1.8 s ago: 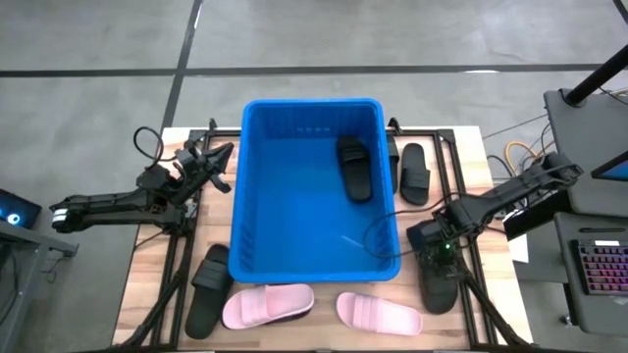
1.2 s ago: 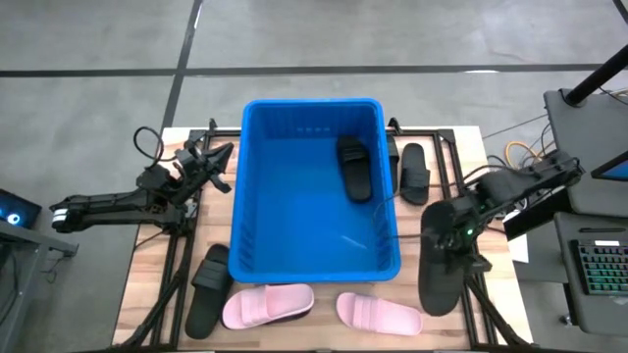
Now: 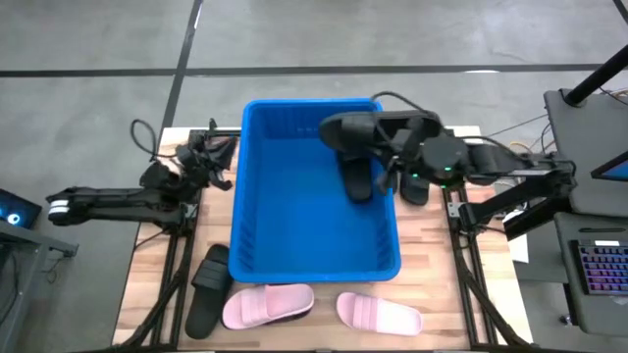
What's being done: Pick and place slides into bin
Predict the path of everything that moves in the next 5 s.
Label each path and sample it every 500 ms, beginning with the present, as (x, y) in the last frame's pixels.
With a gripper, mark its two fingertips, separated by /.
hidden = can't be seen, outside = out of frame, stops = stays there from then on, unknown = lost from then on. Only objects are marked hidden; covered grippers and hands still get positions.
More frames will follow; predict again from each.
black slide sandal: (379, 131) (362, 132) (352, 132) (349, 133) (346, 133) (344, 132) (340, 128) (336, 140) (335, 161) (341, 175) (341, 177)
robot's left gripper: (241, 139)/(241, 139) (263, 130)/(268, 139) (278, 135)/(282, 143) (288, 136)/(292, 145) (295, 135)/(299, 143) (295, 135)/(295, 136) (292, 131)/(292, 132) (289, 139)/(289, 140) (287, 151)/(287, 152) (295, 164)/(295, 164) (297, 165)/(296, 165)
robot's right gripper: (364, 144)/(364, 144) (344, 149)/(344, 148) (339, 149)/(339, 149) (338, 149)/(338, 149) (335, 156)/(335, 155) (334, 155)/(334, 155) (337, 155)/(338, 149) (352, 138)/(357, 124) (361, 147)/(361, 134) (341, 168)/(336, 158) (336, 169)/(331, 161)

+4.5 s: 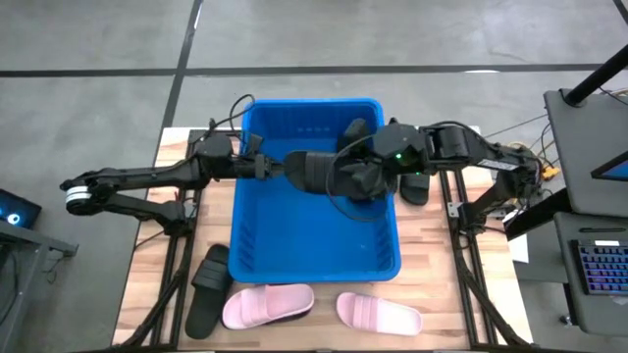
black slide sandal: (341, 175) (341, 177) (341, 177) (340, 175) (342, 167) (346, 154) (345, 149) (345, 143) (354, 154) (365, 162) (365, 161)
robot's left gripper: (295, 164)/(295, 164) (297, 165)/(296, 165) (296, 165)/(296, 165) (297, 165)/(297, 165) (293, 137)/(294, 141) (288, 125)/(289, 131) (279, 119)/(280, 127) stops
robot's right gripper: (341, 168)/(336, 158) (336, 169)/(331, 161) (325, 171)/(321, 164) (322, 159)/(322, 159) (337, 133)/(337, 133) (346, 125)/(346, 125) (344, 114)/(344, 114) (348, 117)/(348, 117) (361, 131)/(361, 131) (368, 138)/(368, 138) (366, 139)/(366, 138)

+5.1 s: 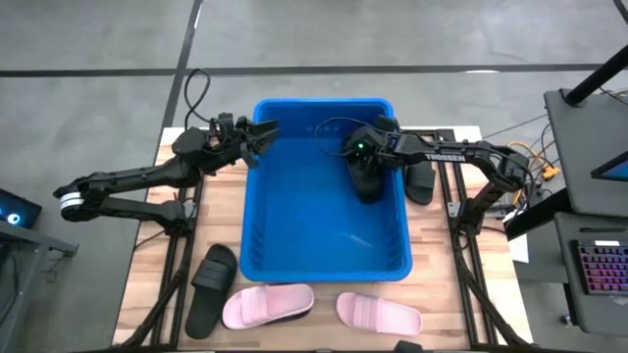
robot's right gripper: (366, 141)/(367, 140) (370, 137)/(370, 137) (372, 137)/(372, 137) (372, 140)/(373, 136) (371, 146)/(374, 138) (375, 150)/(377, 142) (376, 148)/(379, 140) (371, 155)/(375, 147) (375, 128)/(380, 121) (392, 134)/(391, 126) (410, 139)/(409, 135)

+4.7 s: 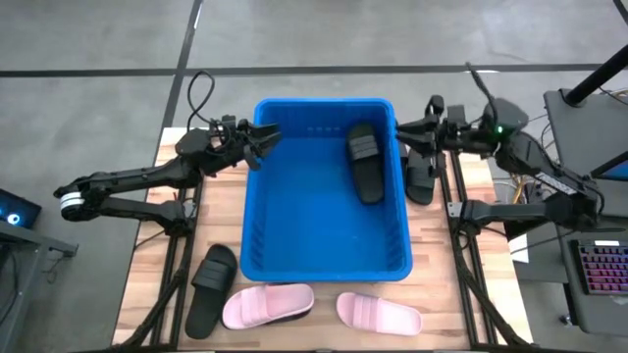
robot's left gripper: (276, 122)/(279, 130) (277, 125)/(280, 133) (273, 159)/(267, 166) (242, 167)/(229, 175) (245, 187)/(243, 193) (230, 203)/(234, 209) (218, 213)/(225, 222) (211, 235)/(218, 247) (215, 245)/(221, 260) (204, 268)/(208, 285) (196, 280)/(202, 296)
robot's right gripper: (397, 136)/(397, 130) (413, 142)/(413, 139) (418, 140)/(418, 138) (421, 132)/(422, 130) stops

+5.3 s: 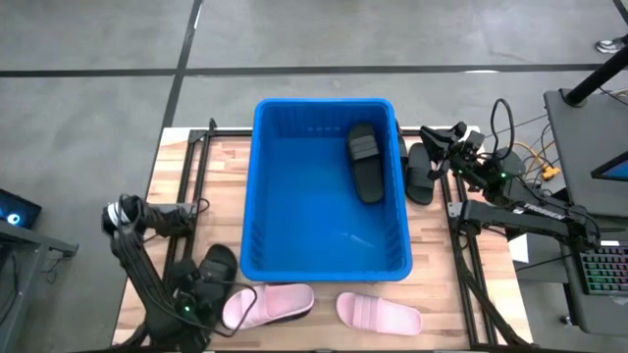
black slide sandal: (210, 290) (211, 290) (207, 291) (202, 287) (196, 279) (196, 272) (201, 266) (207, 257) (215, 242) (227, 221) (238, 205)
robot's left gripper: (202, 281)/(208, 296) (199, 271)/(205, 284) (197, 271)/(197, 273) (188, 268)/(188, 268) (194, 257)/(194, 257) (190, 258)/(190, 258) (198, 254)/(198, 254) (205, 246)/(205, 246) (218, 225)/(218, 225) (225, 203)/(225, 203) (231, 187)/(231, 187)

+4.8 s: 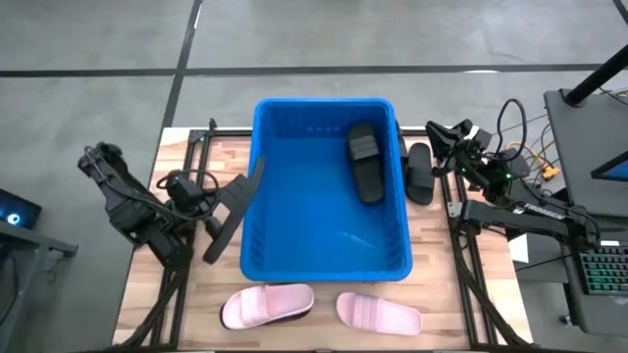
black slide sandal: (234, 208) (246, 200) (258, 192) (267, 181) (274, 169) (282, 160) (291, 159) (301, 159) (314, 157) (324, 155) (326, 155)
robot's left gripper: (228, 190)/(228, 190) (237, 181)/(237, 181) (246, 171)/(246, 171) (256, 160)/(256, 160) (259, 146)/(259, 146) (265, 143)/(265, 143) (277, 149)/(277, 149) (288, 143)/(288, 143) (296, 133)/(296, 133) (314, 131)/(314, 131) (315, 139)/(315, 139)

